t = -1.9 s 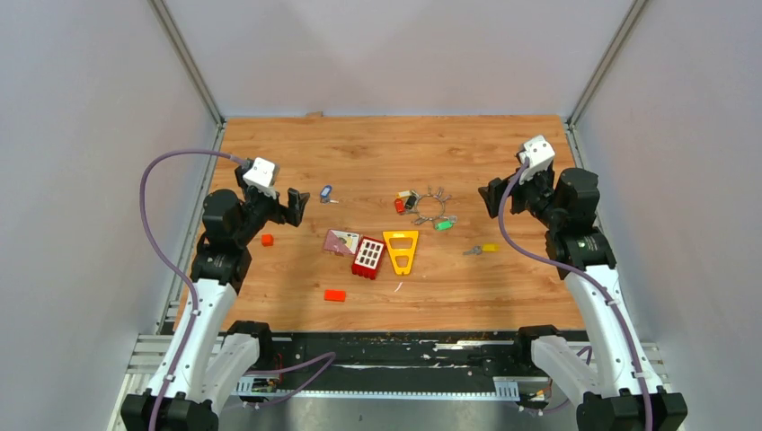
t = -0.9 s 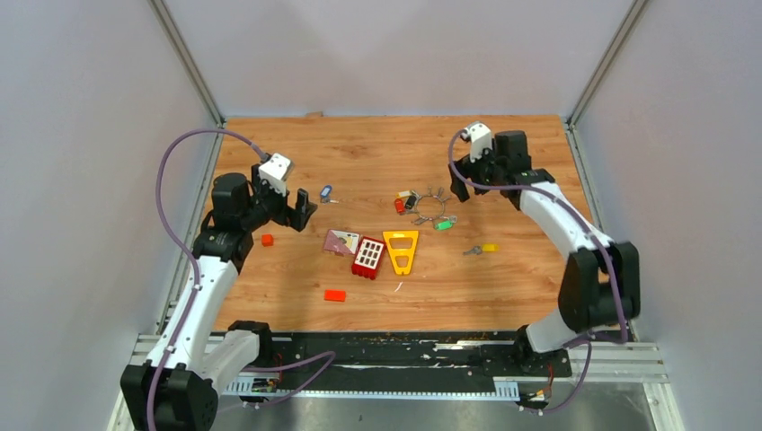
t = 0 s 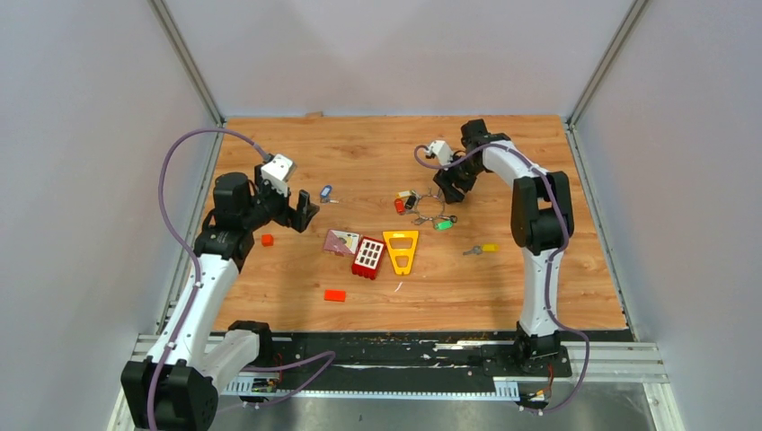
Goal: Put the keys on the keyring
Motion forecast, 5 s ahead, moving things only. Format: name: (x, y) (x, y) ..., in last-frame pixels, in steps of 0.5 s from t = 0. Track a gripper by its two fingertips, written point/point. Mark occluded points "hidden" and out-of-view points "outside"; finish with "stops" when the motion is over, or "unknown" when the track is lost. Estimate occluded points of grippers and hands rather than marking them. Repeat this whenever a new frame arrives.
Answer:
metal keyring with tagged keys: (426, 208) (426, 208) (425, 208) (423, 212) (420, 208) (417, 213) (417, 223) stops
robot's left gripper: (290, 190)/(317, 206) (290, 190)/(317, 207) (291, 192)/(318, 208) (292, 192)/(319, 209) (294, 193)/(320, 211) (342, 193)/(351, 213) (398, 200)/(399, 210) (420, 204)/(420, 215) (424, 205)/(423, 213) stops
robot's right gripper: (449, 201)/(457, 187) (451, 200)/(453, 188) (444, 200)/(445, 196) (451, 213)/(451, 213) (448, 207)/(448, 206) (437, 190)/(437, 189) (427, 210)/(427, 209) stops

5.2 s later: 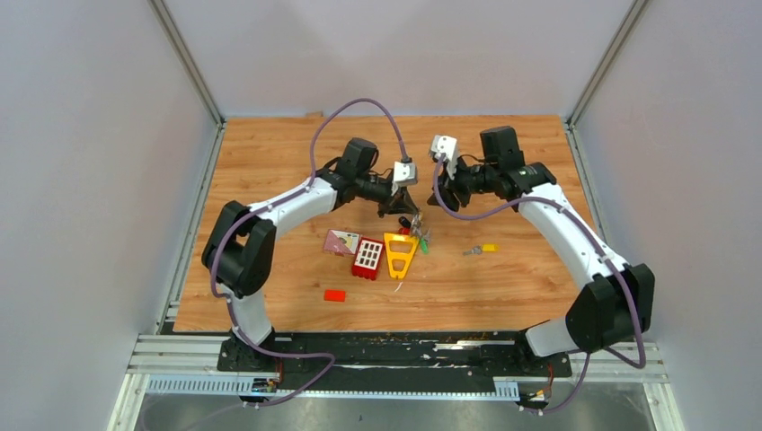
robot's left gripper: (418, 213)/(418, 213) (420, 185)/(420, 185) (412, 198)/(412, 198) (414, 205)/(414, 205) stops
robot's right gripper: (428, 201)/(432, 190) (426, 192)/(431, 174) (417, 199)/(419, 186) (414, 205)/(415, 194) stops

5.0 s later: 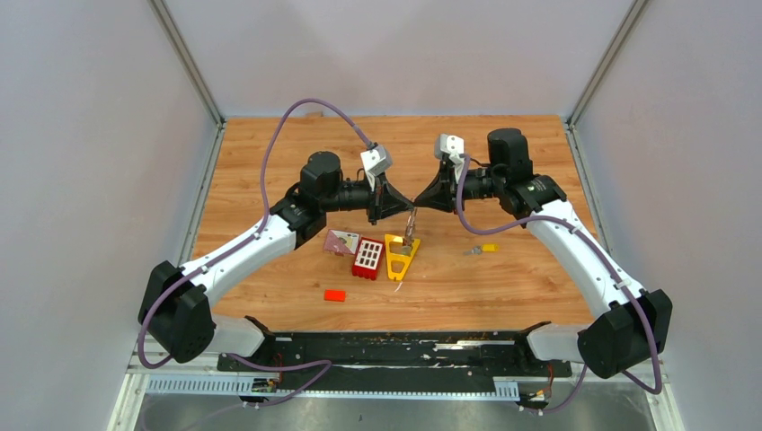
metal keyring with tagged keys: (410, 231) (413, 233) (413, 232) (414, 233) (414, 234) (415, 233) (415, 235) (413, 243) (412, 248) stops
robot's left gripper: (415, 206)/(415, 206) (413, 207)/(415, 213) (414, 202)/(415, 207) (415, 203)/(416, 208) (418, 207)/(418, 211) (419, 209)/(419, 209) (418, 211)/(418, 211) (416, 218)/(416, 218) (414, 225)/(414, 225) stops
robot's right gripper: (415, 201)/(415, 200) (416, 203)/(416, 202) (417, 206)/(417, 205) (417, 207)/(417, 205) (417, 207)/(417, 206) (417, 207)/(418, 206) (421, 213)/(422, 208) (423, 225)/(423, 212) (418, 234)/(416, 219) (413, 235)/(411, 225) (412, 234)/(411, 227)

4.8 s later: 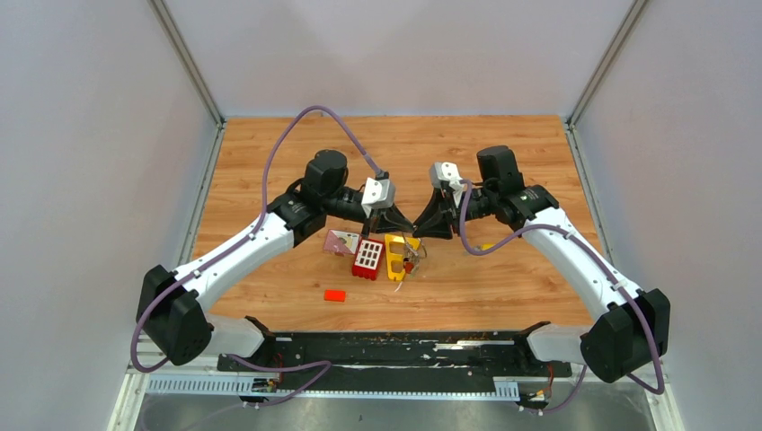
metal keyring with tagged keys: (412, 254) (408, 252) (411, 246) (412, 238) (413, 238) (414, 239) stops
robot's left gripper: (415, 230)/(415, 230) (414, 229)/(414, 229) (413, 220)/(413, 220) (413, 212)/(413, 212) (415, 200)/(416, 205) (414, 205)/(416, 218) (414, 209)/(415, 216) (415, 210)/(416, 217) (416, 214)/(416, 215) stops
robot's right gripper: (412, 234)/(411, 227) (412, 231)/(411, 230) (413, 226)/(413, 224) (412, 218)/(412, 216) (412, 218)/(412, 217) (413, 218)/(413, 217) (413, 219)/(413, 218) (413, 220)/(413, 219) (414, 220)/(414, 218) (414, 219)/(414, 218) (416, 225)/(417, 213)

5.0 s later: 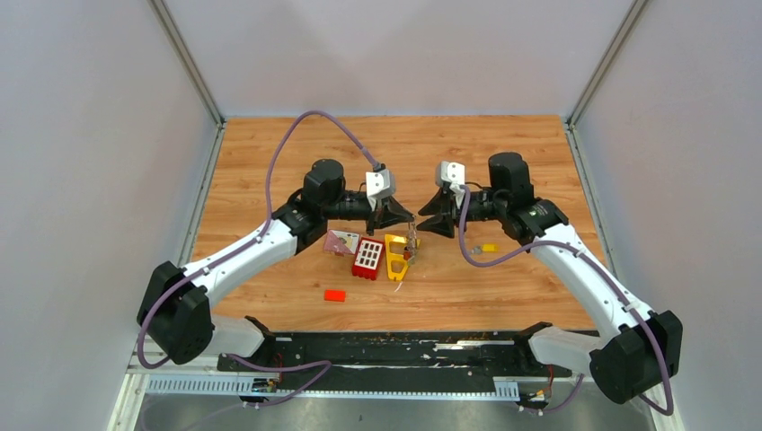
metal keyring with tagged keys: (412, 244) (407, 245) (403, 246) (401, 252) stops
robot's left gripper: (414, 218)/(414, 218) (404, 216)/(404, 216) (403, 220)/(403, 220) (403, 226)/(403, 226) stops
robot's right gripper: (416, 226)/(417, 214) (437, 220)/(441, 206) (478, 242)/(481, 232) (484, 246)/(485, 237) (483, 249)/(484, 240) (483, 250)/(483, 243) (480, 250)/(481, 244) (479, 249)/(479, 248) (477, 246)/(478, 242) (479, 250)/(481, 240) (486, 250)/(487, 238)

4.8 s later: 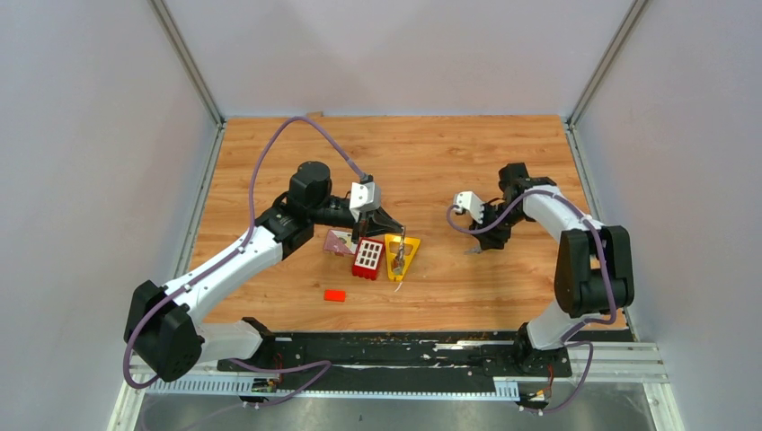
key with yellow tag: (481, 249) hidden hidden hidden hidden hidden (480, 244) (470, 231) (441, 221) (417, 237) (413, 243)
robot's right gripper: (482, 248)/(484, 236) (488, 250)/(488, 238) (484, 252)/(483, 240) (483, 253)/(482, 242) (483, 251)/(482, 243) (482, 246)/(482, 245) (480, 244)/(480, 243) (467, 229)/(467, 228) (439, 214)/(439, 212) (413, 233)/(413, 232) (414, 235)/(414, 234)

